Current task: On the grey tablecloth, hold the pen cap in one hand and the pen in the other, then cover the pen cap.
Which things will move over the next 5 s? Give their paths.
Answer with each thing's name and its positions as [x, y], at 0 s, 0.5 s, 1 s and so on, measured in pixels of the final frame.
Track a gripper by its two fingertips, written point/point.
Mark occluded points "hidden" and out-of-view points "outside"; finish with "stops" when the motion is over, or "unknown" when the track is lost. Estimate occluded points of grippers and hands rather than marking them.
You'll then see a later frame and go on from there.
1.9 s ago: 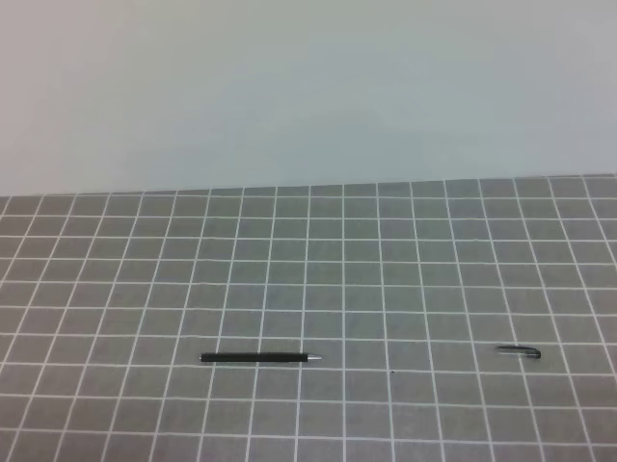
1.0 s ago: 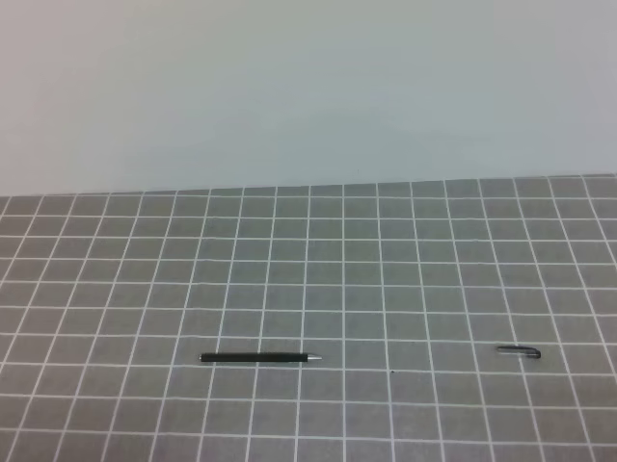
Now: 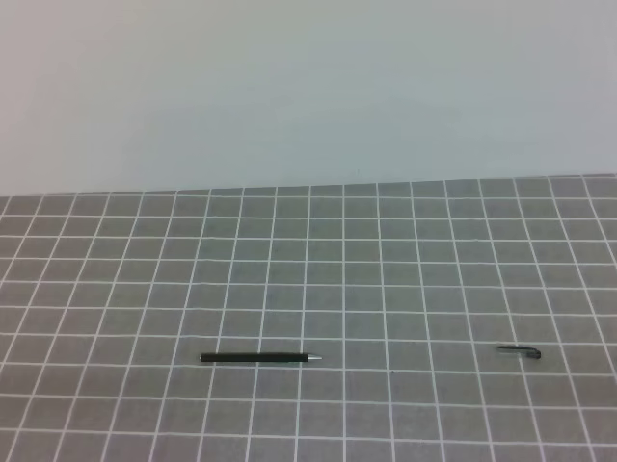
left gripper: outside outside outside outside outside outside outside [12, 424]/[2, 418] [26, 425]/[14, 419] [36, 425]/[23, 419] [35, 422]/[23, 416]
right gripper: outside outside outside outside outside outside outside outside outside [581, 374]/[559, 353] [565, 376]/[541, 351]

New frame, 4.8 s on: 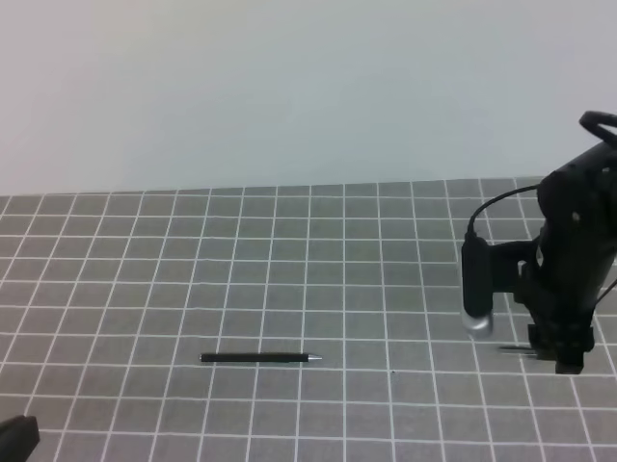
clear and black pen cap: [520, 352] [520, 352] [520, 352] [522, 355] [528, 342] [521, 317] [513, 322] [524, 322] [542, 317] [536, 314] [533, 311]
left gripper: [36, 424]/[23, 418] [35, 421]/[23, 415] [35, 418]/[22, 412] [35, 417]/[22, 411] [37, 419]/[24, 413] [41, 400]/[51, 371] [93, 355]/[127, 308] [186, 341]/[209, 316] [197, 374]/[224, 355] [181, 364]/[212, 348] [179, 367]/[210, 353]
right gripper: [569, 373]/[545, 350] [560, 382]/[536, 352] [553, 389]/[528, 354] [550, 382]/[531, 355] [546, 352]/[536, 339] [539, 328]/[530, 315] [531, 333]/[522, 320] [541, 334]/[533, 320] [558, 329]/[550, 315] [552, 326]/[544, 312] [548, 322]/[541, 309]

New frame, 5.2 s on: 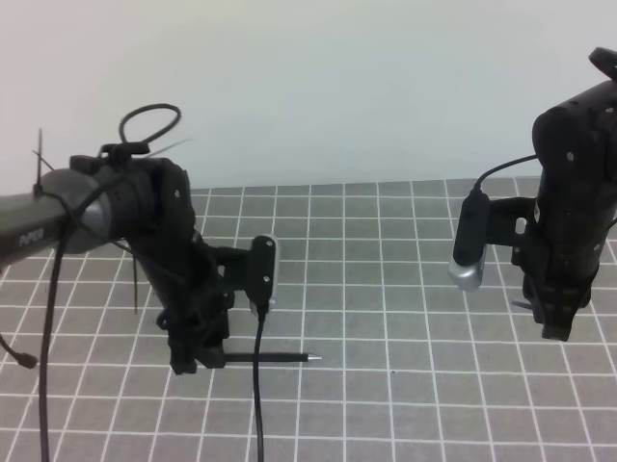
black pen: [260, 357] [259, 359] [254, 352] [249, 286] [248, 219] [256, 220] [262, 236] [262, 243] [279, 259] [324, 290] [334, 287]
clear and black pen cap: [532, 310] [532, 310] [526, 299] [497, 249] [490, 211] [546, 127] hidden hidden hidden [546, 326] [512, 356]
left gripper: [183, 373]/[214, 358] [186, 378]/[213, 360] [196, 354]/[208, 346] [189, 289]/[200, 280] [181, 225]/[190, 216] [188, 226]/[198, 216] [195, 238]/[204, 227] [195, 242]/[205, 231] [214, 252]/[222, 241] [261, 272]/[270, 260] [275, 265]/[283, 254]
right gripper: [548, 321]/[540, 308] [548, 321]/[540, 308] [542, 311]/[534, 298] [513, 266]/[505, 252] [502, 231]/[494, 218] [555, 143]/[547, 131] outside outside outside [554, 347]/[546, 334] [526, 380]/[518, 366]

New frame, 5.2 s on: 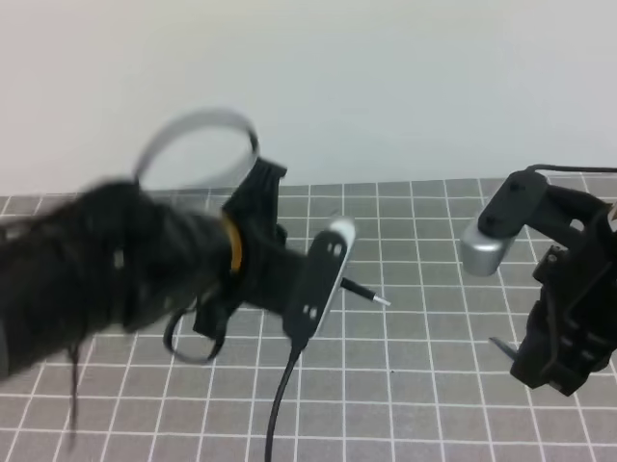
black pen: [328, 276] [356, 263] [358, 223] [373, 265] [381, 297] [398, 312] [400, 293] [402, 297] [404, 301] [406, 293] [406, 295]
clear and black pen cap: [509, 354] [508, 354] [491, 350] [484, 327] [512, 378] [504, 378] [498, 381] [497, 375] [496, 368] [486, 373] [486, 372]
left gripper: [270, 255]/[278, 244] [298, 244]/[304, 232] [300, 208]/[305, 197] [320, 242]/[326, 229] [329, 264]/[335, 250] [348, 276]/[354, 263] [346, 260]/[352, 247] [350, 263]/[356, 249] [354, 265]/[361, 250] [357, 256]/[364, 243] [359, 259]/[365, 246]
right gripper: [525, 380]/[517, 366] [524, 381]/[515, 367] [508, 376]/[499, 361] [501, 345]/[492, 331] [530, 400]/[523, 386] [523, 402]/[514, 387] [517, 404]/[508, 389] [515, 398]/[507, 384] [514, 392]/[506, 378] [504, 397]/[496, 383] [503, 397]/[496, 384]

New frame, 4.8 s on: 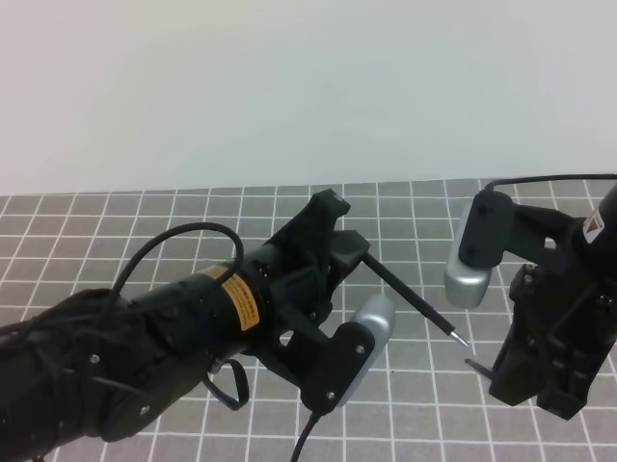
black pen: [408, 295] [404, 295] [418, 310] [420, 313] [436, 324] [442, 332] [431, 315] [434, 315] [451, 309] [451, 280] [419, 279]
clear and black pen cap: [485, 373] [487, 372] [489, 372] [489, 372] [495, 375] [494, 375] [483, 364] [489, 366] [504, 356] [501, 322] [471, 303]
left gripper: [361, 259]/[367, 245] [356, 260]/[362, 246] [369, 271]/[376, 258] [371, 274]/[378, 261] [388, 288]/[396, 275] [395, 299]/[403, 286] [440, 334]/[437, 298] [445, 339]/[436, 296] [368, 260]/[361, 226] [156, 194]/[116, 177] [90, 187]/[42, 173]
right gripper: [502, 398]/[495, 384] [505, 397]/[497, 383] [506, 397]/[498, 383] [506, 397]/[498, 383] [513, 401]/[504, 388] [512, 402]/[503, 389] [498, 392]/[489, 378] [501, 393]/[493, 378] [518, 382]/[510, 368] [514, 348]/[506, 334] [486, 319]/[479, 305]

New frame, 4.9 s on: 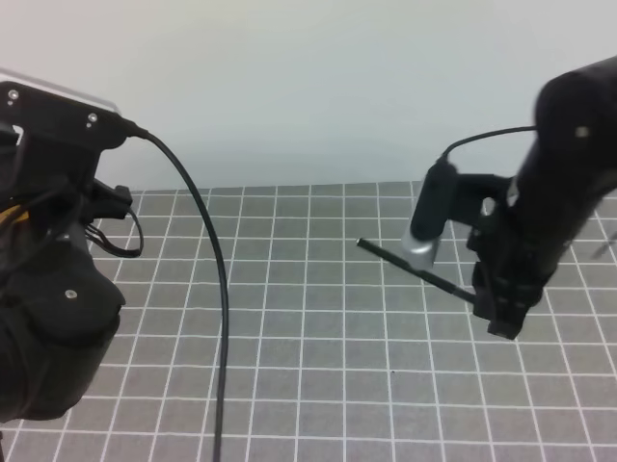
black pen: [420, 273] [416, 300] [412, 325] [410, 345] [408, 359] stops
clear and black pen cap: [472, 299] [466, 316] [462, 333] [461, 351] [460, 365] [460, 371] stops
left gripper: [92, 188]/[43, 173] [82, 185]/[34, 171] [75, 183]/[27, 168] outside outside outside outside [9, 456]/[2, 449] outside outside outside
right gripper: [488, 317]/[480, 302] [481, 329]/[474, 316] [476, 340]/[469, 326] [481, 342]/[469, 324] [474, 289]/[465, 263] [498, 130]/[472, 110] [569, 61]/[527, 34] [586, 132]/[586, 60] outside outside outside

